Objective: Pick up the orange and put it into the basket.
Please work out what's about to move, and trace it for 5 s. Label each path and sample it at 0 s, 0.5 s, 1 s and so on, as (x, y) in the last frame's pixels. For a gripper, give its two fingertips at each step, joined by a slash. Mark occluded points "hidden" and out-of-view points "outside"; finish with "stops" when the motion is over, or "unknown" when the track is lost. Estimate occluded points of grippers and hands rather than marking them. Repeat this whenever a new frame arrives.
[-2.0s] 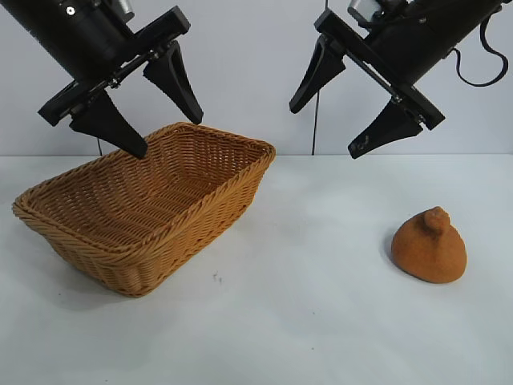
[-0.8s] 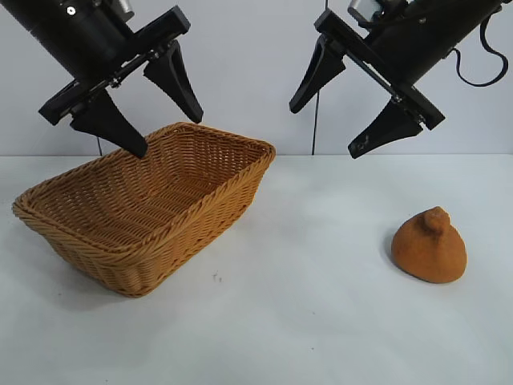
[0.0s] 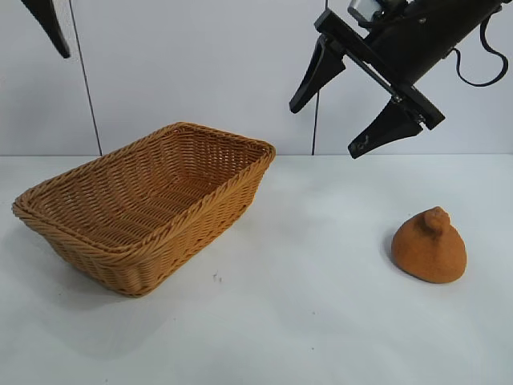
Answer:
woven wicker basket: (144, 209) (144, 209) (144, 209) (144, 209) (144, 209) (166, 199) (192, 188) (223, 205) (227, 226) (224, 230) (224, 230)
robot's left gripper: (10, 90)/(57, 70) outside/(15, 149) outside/(40, 189) (40, 260)/(80, 229) (68, 274)/(91, 253) (69, 249)/(76, 244) (85, 202)/(92, 199) (117, 219)/(124, 217) (130, 237)/(136, 235) (119, 223)/(158, 212) (67, 118)/(116, 116)

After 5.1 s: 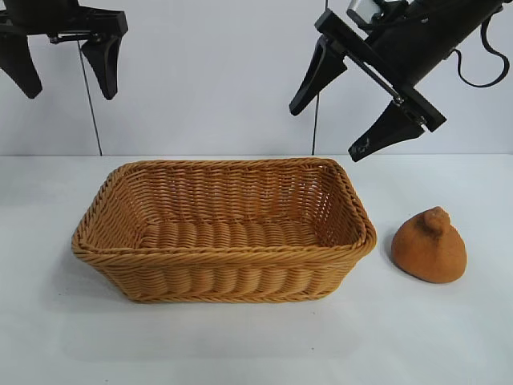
plush orange with knobbed top: (429, 245) (429, 245) (429, 245) (429, 245) (429, 245) (429, 245) (429, 245) (429, 246) (429, 229) (428, 152) (371, 108)
robot's left gripper: (53, 103)/(103, 106) outside/(25, 108) outside outside stops
robot's right gripper: (304, 136)/(341, 163) (305, 138)/(342, 165) (305, 139)/(343, 165) (305, 138)/(342, 165) (302, 135)/(339, 163) (351, 127)/(393, 142) (426, 138)/(474, 145) (422, 219)/(470, 226) (420, 262)/(448, 267) (425, 186)/(429, 186) (375, 125)/(379, 126)

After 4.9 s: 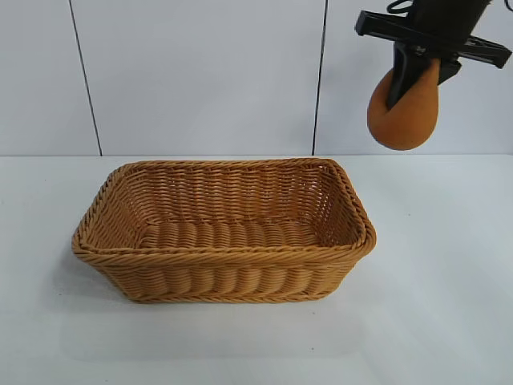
plush orange with knobbed top: (403, 106) (271, 118) (227, 191) (227, 226) (231, 229) stops
robot's right gripper: (398, 123)/(402, 124) (266, 130)/(270, 130) (223, 205)/(227, 205) (210, 233)/(244, 231) (209, 161)/(257, 157) (271, 116)/(315, 113) (378, 105)/(423, 105) (418, 105)/(470, 105) outside outside outside

